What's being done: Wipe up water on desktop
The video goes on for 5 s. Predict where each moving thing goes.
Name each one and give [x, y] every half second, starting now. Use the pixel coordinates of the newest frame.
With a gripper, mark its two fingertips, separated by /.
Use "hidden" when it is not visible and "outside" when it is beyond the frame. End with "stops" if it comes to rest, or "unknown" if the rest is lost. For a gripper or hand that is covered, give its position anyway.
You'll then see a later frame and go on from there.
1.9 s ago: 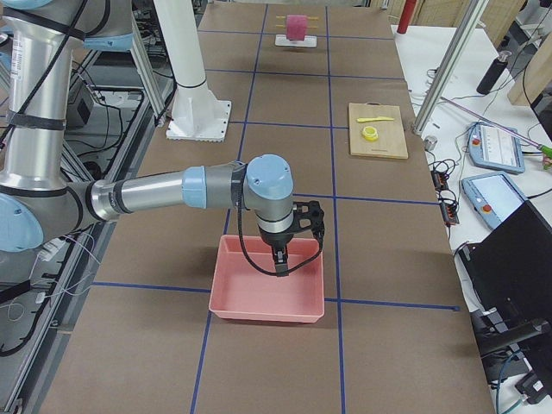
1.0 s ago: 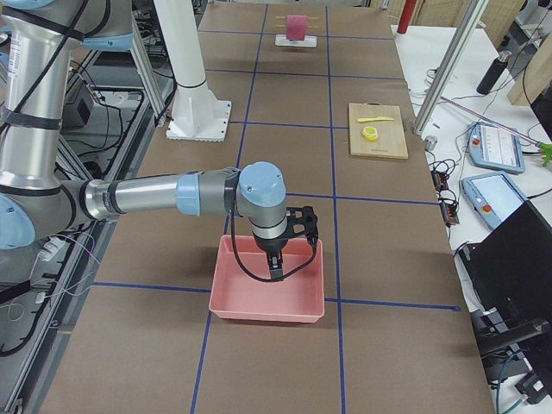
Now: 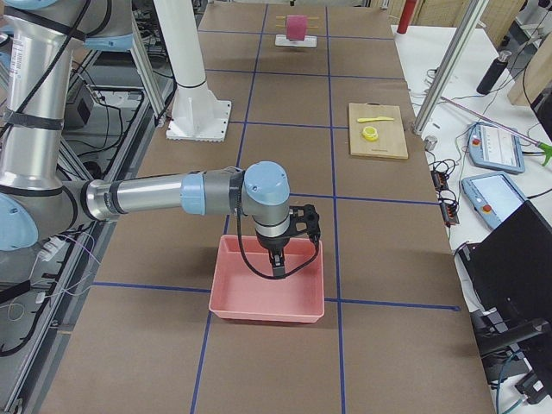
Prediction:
robot's left gripper: [293, 5]/[292, 10] [297, 6]/[297, 10] [298, 9]/[298, 13] [299, 13]/[299, 17] [300, 15]/[299, 19] [299, 17]/[299, 20] [299, 18]/[299, 21] [298, 20]/[298, 22] [299, 21]/[299, 22] [299, 20]/[299, 20] [303, 17]/[303, 17]

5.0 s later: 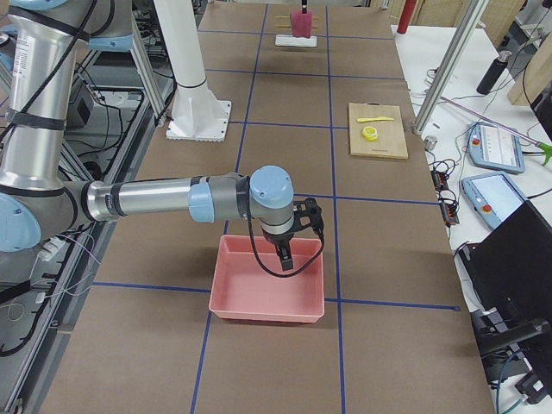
pink cloth: [301, 24] [302, 50] [302, 75] [302, 96] [300, 109] [297, 111] [294, 112] [290, 114] [285, 118] [279, 123] [275, 140]
robot's left gripper: [304, 17]/[304, 17] [311, 33]/[311, 33] [305, 66]/[306, 66] [298, 90]/[299, 90] [301, 98]/[301, 98] [296, 100]/[297, 100] [293, 100]/[293, 100] [293, 100]/[293, 100] [295, 93]/[301, 93] [308, 50]/[323, 46] [320, 30]/[331, 29]
robot's right gripper: [278, 235]/[286, 264] [286, 209]/[300, 234] [299, 153]/[313, 174] [292, 114]/[306, 131] [280, 100]/[295, 115] [280, 99]/[295, 112] [281, 100]/[294, 112] [285, 107]/[289, 110] [286, 110]/[287, 111] [276, 117]/[277, 118] [267, 121]/[267, 123]

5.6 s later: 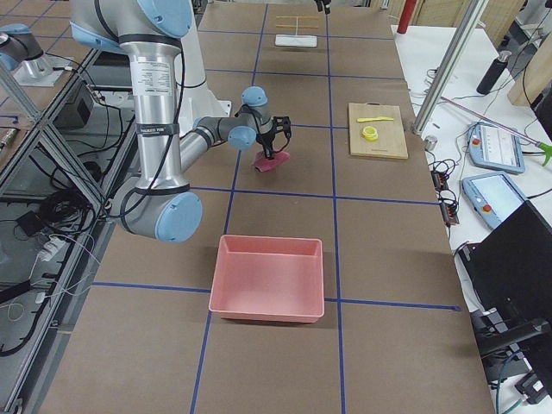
pink cloth: [271, 160] [269, 143] [269, 137] [273, 160] [273, 165] [271, 159] [272, 162] [275, 191] [276, 231] [266, 262] [260, 288]
robot's left gripper: [320, 15]/[327, 17] [318, 6]/[322, 10] [318, 3]/[321, 8] outside/[320, 5] outside/[318, 2] outside/[317, 1] outside/[316, 0] outside outside/[314, 0] stops
robot's right gripper: [271, 157]/[271, 159] [270, 144]/[270, 146] [268, 125]/[268, 127] [273, 152]/[273, 153] [277, 170]/[277, 171] [269, 142]/[269, 143] [274, 147]/[274, 148] [277, 186]/[277, 188] [278, 229]/[279, 231] [261, 258]/[261, 260] [258, 260]/[260, 273]

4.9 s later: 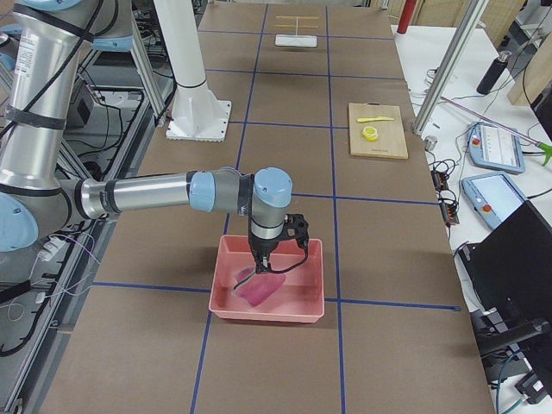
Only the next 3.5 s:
robot's left gripper: outside outside outside/[295, 0] stops
robot's right gripper: [258, 261]/[260, 271] [259, 250]/[262, 278] [260, 252]/[262, 282] [260, 255]/[261, 285] [258, 259]/[259, 289] stops

